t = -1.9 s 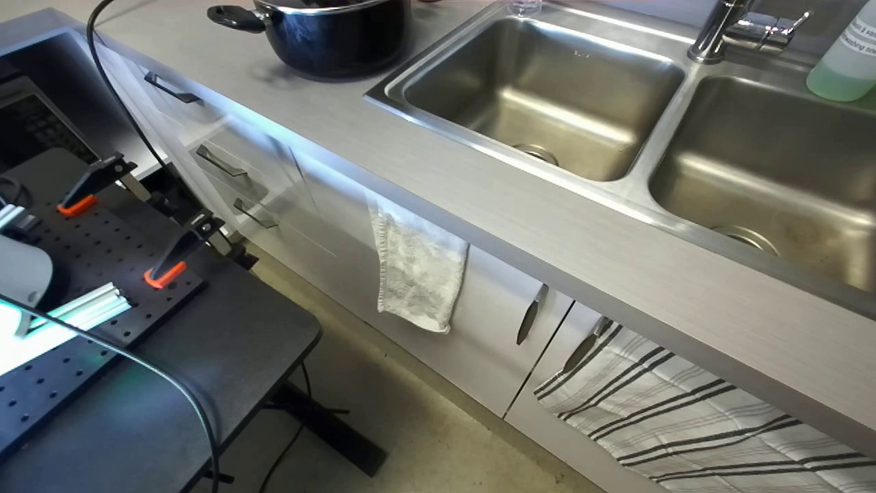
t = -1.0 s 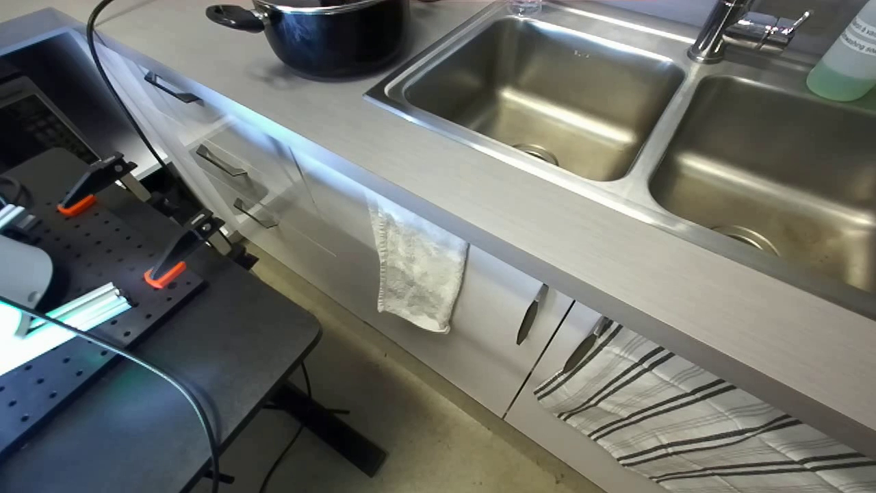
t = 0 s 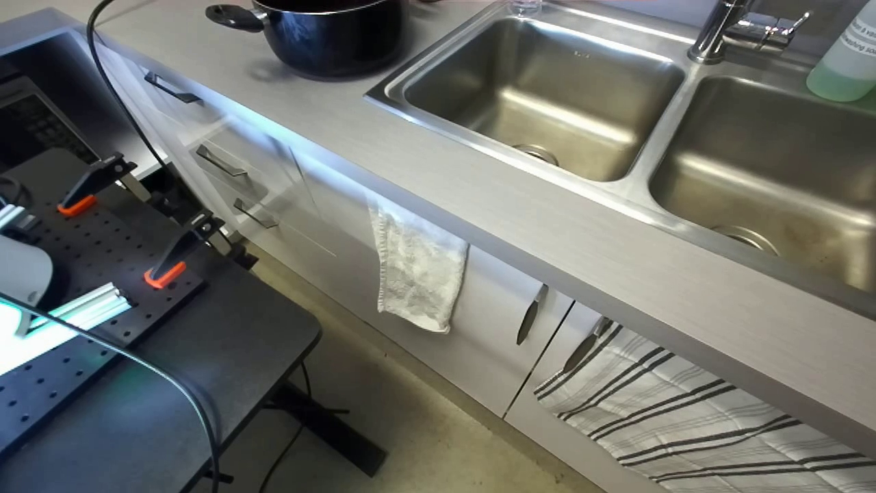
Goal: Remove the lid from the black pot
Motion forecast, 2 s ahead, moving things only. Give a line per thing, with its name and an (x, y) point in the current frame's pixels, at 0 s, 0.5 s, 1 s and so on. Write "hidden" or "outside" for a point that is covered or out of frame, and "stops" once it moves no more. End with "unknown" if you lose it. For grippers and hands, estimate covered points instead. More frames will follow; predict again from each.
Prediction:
glass pot lid with metal rim: hidden hidden (138, 0) (166, 12) (197, 25)

